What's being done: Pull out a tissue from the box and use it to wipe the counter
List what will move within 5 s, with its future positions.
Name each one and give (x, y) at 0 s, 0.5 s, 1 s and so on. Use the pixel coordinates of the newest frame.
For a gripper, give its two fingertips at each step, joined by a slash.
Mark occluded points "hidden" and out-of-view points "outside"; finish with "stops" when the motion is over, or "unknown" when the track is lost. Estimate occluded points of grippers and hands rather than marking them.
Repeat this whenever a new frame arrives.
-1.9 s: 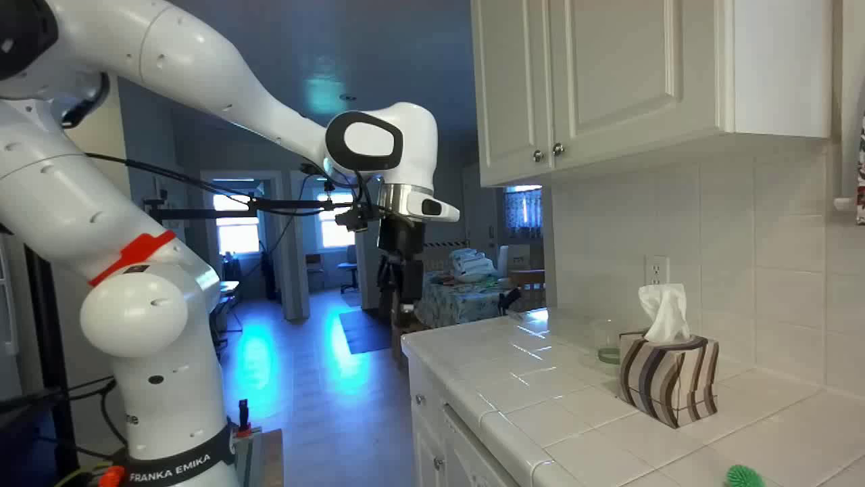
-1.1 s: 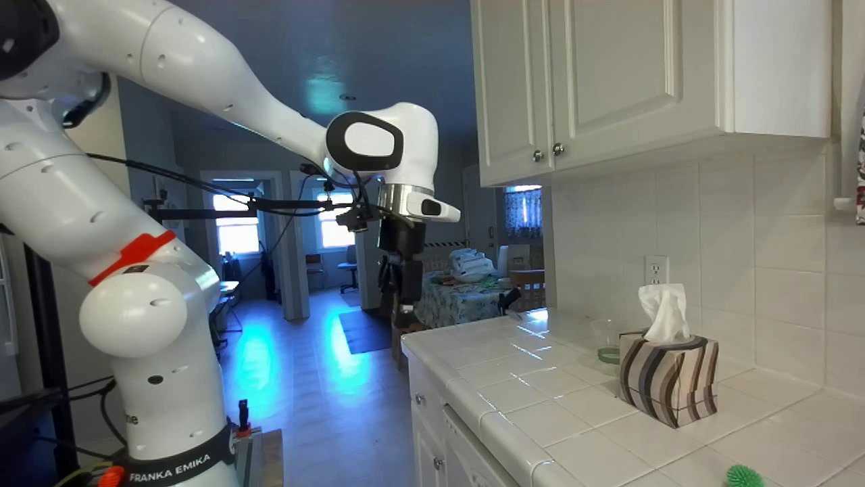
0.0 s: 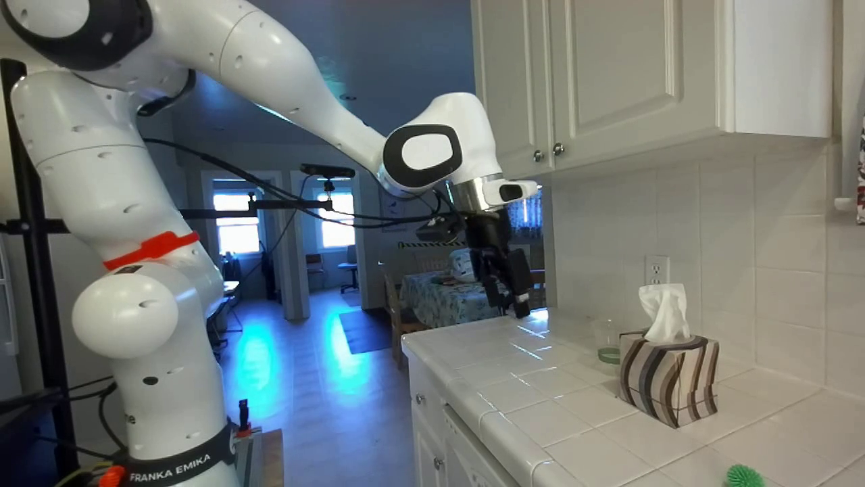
gripper: (523, 317)/(497, 307) (530, 314)/(504, 305) (575, 308)/(543, 301) (606, 305)/(571, 297) (616, 305)/(581, 296) (632, 320)/(596, 310) (661, 325)/(622, 314) (675, 316)/(637, 306) (666, 323)/(648, 318) (659, 314)/(658, 314) (648, 303)/(647, 303)

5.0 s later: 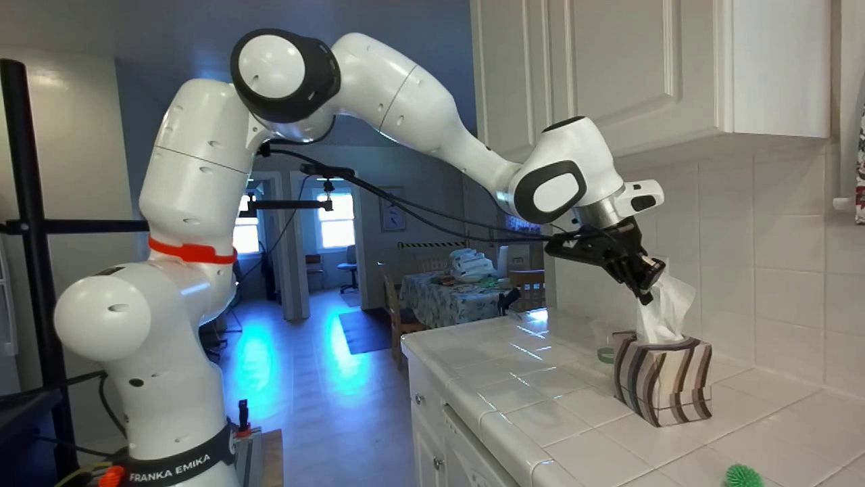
white tissue: (662, 307) (648, 304) (638, 298) (626, 291) (610, 280) (585, 264) (549, 279) (544, 325) (539, 351) (542, 362) (541, 365)
striped tissue box: (662, 379) (640, 383) (638, 384) (624, 387) (616, 388) stops
gripper: (648, 303)/(647, 303) (638, 291)/(637, 290) (622, 282)/(622, 282) (604, 266)/(604, 266) (607, 245)/(607, 245) (576, 237)/(576, 237) (545, 250)/(545, 250) (542, 297)/(542, 297) (544, 332)/(544, 331) (562, 340)/(561, 340) (565, 353)/(565, 353)

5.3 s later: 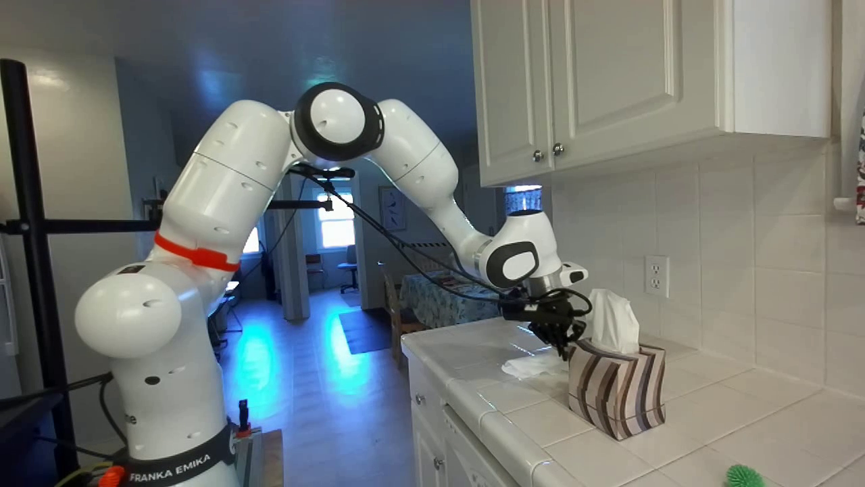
white tissue: (539, 365) (538, 364) (532, 363) (531, 368) (527, 368) (524, 370) (523, 371) (524, 372) (529, 377) (526, 375) (520, 369)
gripper: (565, 358)/(565, 358) (565, 359)/(565, 359) (559, 374)/(558, 374) (562, 378)/(561, 378) (558, 379)/(558, 379) (549, 378)/(548, 378) (557, 382)/(557, 382) (553, 380)/(552, 380) (565, 388)/(564, 388) (559, 384)/(558, 384) (544, 376)/(543, 376)

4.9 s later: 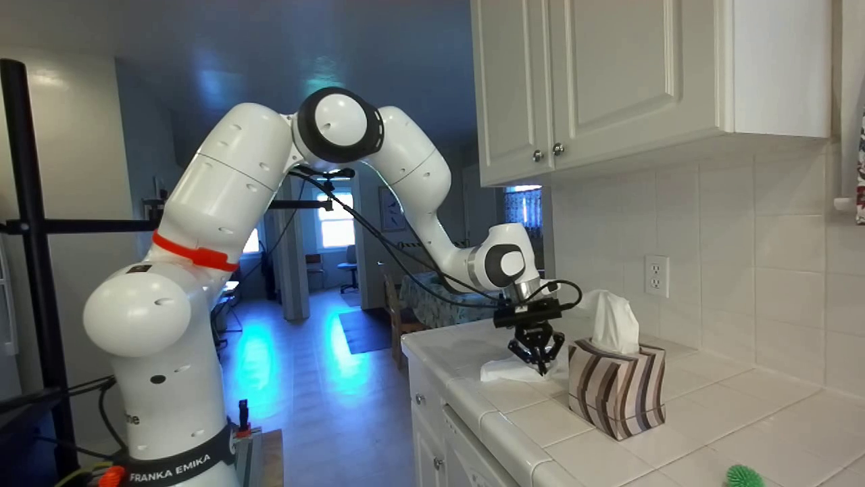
gripper: (546, 377)/(546, 377) (546, 379)/(545, 379) (553, 385)/(553, 385) (548, 382)/(548, 382) (542, 378)/(541, 378) (557, 390)/(556, 390) (561, 392)/(560, 392) (546, 381)/(546, 381) (540, 379)/(540, 379) stops

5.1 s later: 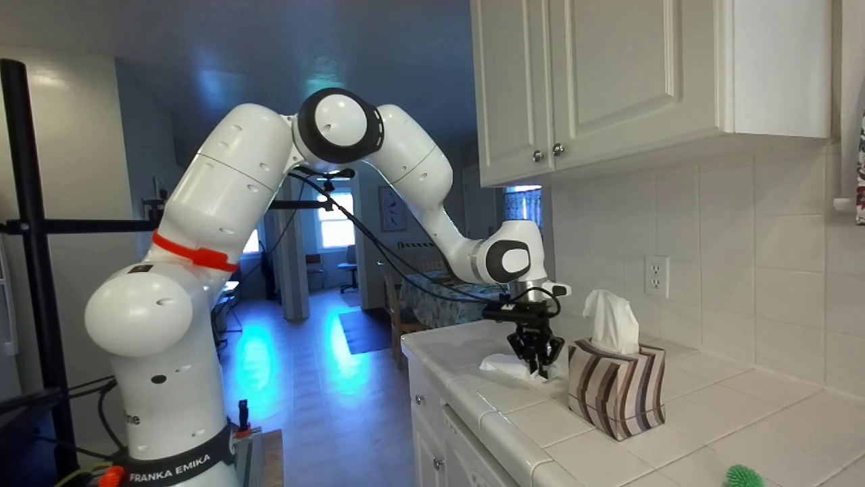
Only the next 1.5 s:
gripper: (545, 379)/(537, 377) (558, 362)/(530, 358) (546, 351)/(515, 344) (539, 336)/(509, 329)

